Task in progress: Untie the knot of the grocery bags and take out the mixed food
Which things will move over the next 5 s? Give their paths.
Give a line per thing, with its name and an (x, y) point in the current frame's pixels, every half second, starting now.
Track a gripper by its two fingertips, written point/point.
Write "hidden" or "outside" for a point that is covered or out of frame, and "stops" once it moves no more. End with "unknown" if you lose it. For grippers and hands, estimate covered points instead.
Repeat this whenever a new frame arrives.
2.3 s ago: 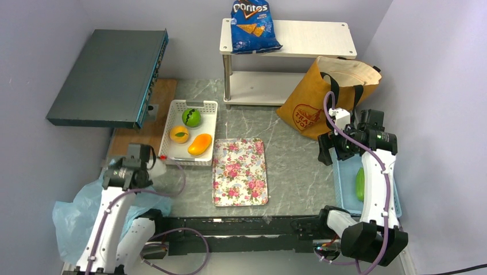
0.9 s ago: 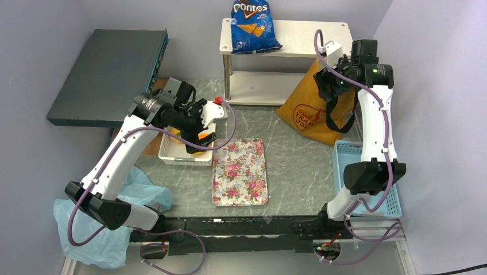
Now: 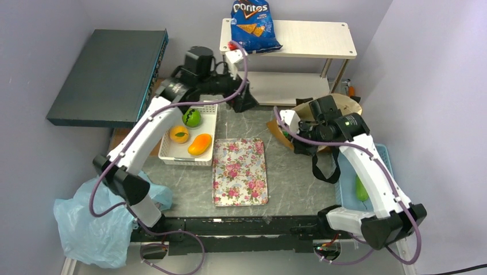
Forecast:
brown tote bag: (315, 128) (316, 130) (314, 133) (310, 144) (309, 150) (309, 155) (311, 158) (310, 160) (308, 161) (305, 162) (303, 160)
green chips bag: hidden hidden (300, 143) (302, 145) (300, 147) (298, 149) hidden hidden (295, 155) (292, 151) (292, 152)
robot's left gripper: (249, 89)/(260, 105) (281, 108)/(290, 125) (284, 115)/(289, 124) (279, 128)/(283, 137) (280, 123)/(286, 143) (288, 140)/(289, 141) (295, 143)/(295, 143) (288, 151)/(288, 151) (285, 149)/(285, 149) (279, 142)/(279, 142) (276, 141)/(276, 141)
robot's right gripper: (295, 152)/(295, 151) (304, 160)/(304, 159) (301, 166)/(309, 148) (314, 142)/(326, 129) (319, 130)/(335, 117) (316, 137)/(330, 124) (303, 158)/(311, 142) (301, 177)/(305, 156) (300, 159)/(300, 158) (305, 145)/(305, 145) (305, 156)/(305, 155)

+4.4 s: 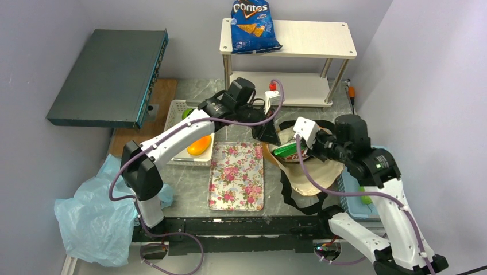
brown tote bag: (305, 162) (304, 160) (302, 159) (300, 158) (297, 156) (294, 154) (292, 154) (289, 155) stops
green chips bag: (292, 150) (292, 152) (291, 153) (291, 153) (293, 148) (298, 143) (304, 104) (307, 64) (332, 52) (342, 23) (352, 12)
robot's left gripper: (280, 143)/(280, 144) (276, 141)/(276, 141) (277, 139)/(277, 139) (277, 139)/(277, 139) (276, 139)/(276, 139) (273, 132)/(273, 133) (270, 137)/(270, 137) (266, 138)/(266, 139) stops
robot's right gripper: (304, 143)/(304, 143) (306, 153)/(307, 153) (299, 166)/(308, 143) (301, 168)/(307, 144) (303, 150)/(304, 148) (317, 154)/(319, 149) (329, 112)/(335, 107) (324, 46)/(331, 46) (347, 66)/(354, 64) (367, 24)/(374, 27) (360, 20)/(362, 25)

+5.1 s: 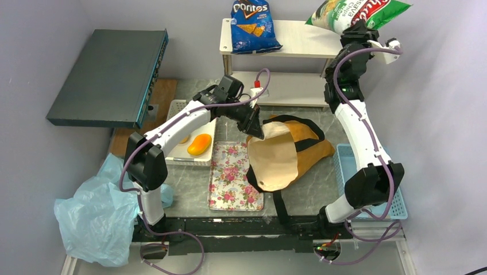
brown tote bag: (287, 154) (287, 155) (287, 155) (287, 155) (287, 158) (287, 162) (284, 163) (279, 160) (279, 160) (280, 159) (285, 163)
green chips bag: (356, 12) (326, 26) (322, 27) stops
robot's left gripper: (263, 137)/(264, 137) (263, 137)/(263, 137) (263, 137)/(263, 137) (264, 137)/(264, 138) (268, 134)/(268, 134) (264, 143)/(264, 143) (265, 136)/(267, 150) (287, 161)/(286, 164) (282, 152)/(282, 154) (287, 147)/(285, 155) (294, 140)/(289, 153)
robot's right gripper: (363, 21)/(365, 26) (338, 33)/(339, 40) (322, 33)/(327, 52) (299, 63)/(318, 68) (285, 132)/(304, 115) (315, 147)/(317, 145) (308, 153)/(309, 153) (303, 151)/(303, 150) (305, 156)/(306, 156) stops

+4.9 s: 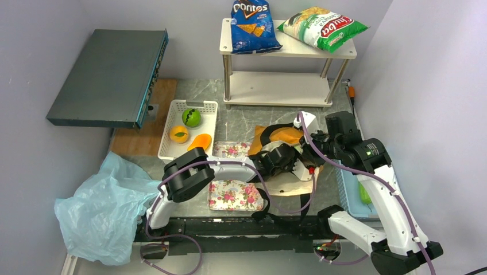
brown tote bag: (285, 163) (285, 163) (284, 164) (284, 164) (278, 164) (274, 163) (274, 159) (271, 155) (273, 152) (277, 149) (280, 148)
robot's left gripper: (293, 140)/(289, 153) (291, 137)/(288, 152) (289, 138)/(286, 151) (289, 148)/(287, 152) (268, 152)/(268, 152) (267, 155)/(266, 156) (269, 143)/(270, 164) (226, 131)/(240, 151) (254, 139)/(254, 139) (262, 139)/(262, 139) (261, 136)/(261, 136)
robot's right gripper: (303, 155)/(303, 155) (293, 157)/(293, 157) (288, 156)/(289, 156) (295, 153)/(296, 152) (289, 153)/(290, 153) (293, 153)/(294, 152) (290, 142)/(290, 141) (284, 138)/(285, 137) (290, 128)/(298, 114) (292, 132)/(306, 107) (272, 152)/(273, 148)

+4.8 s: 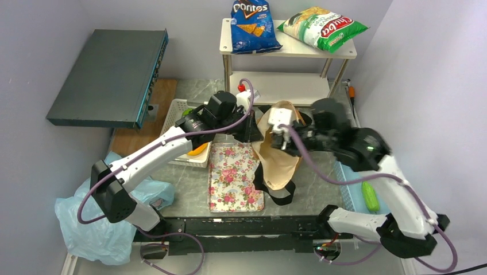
brown tote bag: (281, 147) (280, 150) (279, 152) (279, 149) (278, 145) (279, 141) (280, 137) (280, 137) (279, 139) (279, 133) (278, 131)
robot's left gripper: (263, 138)/(263, 138) (257, 139)/(257, 139) (253, 142)/(253, 142) (253, 143)/(253, 143) (250, 142)/(250, 142) (258, 136)/(258, 136) (260, 139)/(260, 139) (255, 140)/(255, 140) (254, 145)/(254, 145) (256, 140)/(256, 140) (255, 138)/(255, 138)
robot's right gripper: (271, 145)/(273, 138) (286, 152)/(288, 147) (294, 157)/(295, 152) (296, 154)/(300, 143) (286, 155)/(290, 143) (292, 160)/(293, 150) (293, 165)/(295, 152) (283, 161)/(286, 145) (286, 160)/(286, 159) (284, 148)/(285, 148) (284, 142)/(284, 142)

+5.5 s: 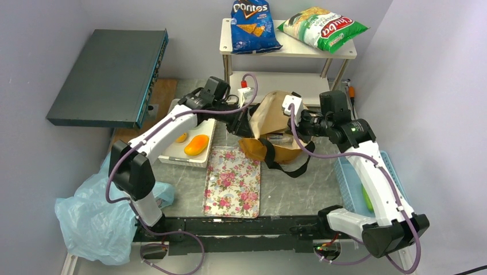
brown tote bag: (278, 130) (281, 142) (280, 145) (276, 133) (274, 130) (274, 132) (274, 132) (276, 134) (278, 134) (283, 140) (280, 136)
drink can: (279, 137) hidden hidden hidden hidden hidden hidden hidden hidden (275, 130) (278, 117)
robot's left gripper: (254, 138)/(254, 138) (254, 157)/(254, 157) (255, 155)/(255, 155) (257, 132)/(257, 132) (252, 132)/(252, 132) (249, 132)/(249, 132) (247, 133)/(247, 133) (248, 133)/(248, 133) (250, 131)/(250, 131) (247, 130)/(247, 130) (246, 130)/(246, 130)
robot's right gripper: (285, 131)/(285, 131) (288, 160)/(291, 148) (288, 165)/(291, 146) (284, 154)/(286, 135) (280, 152)/(282, 134) (276, 153)/(277, 137) (276, 155)/(278, 139) (278, 154)/(279, 144) (276, 147)/(278, 137) (277, 140)/(281, 128) (271, 125)/(276, 114)

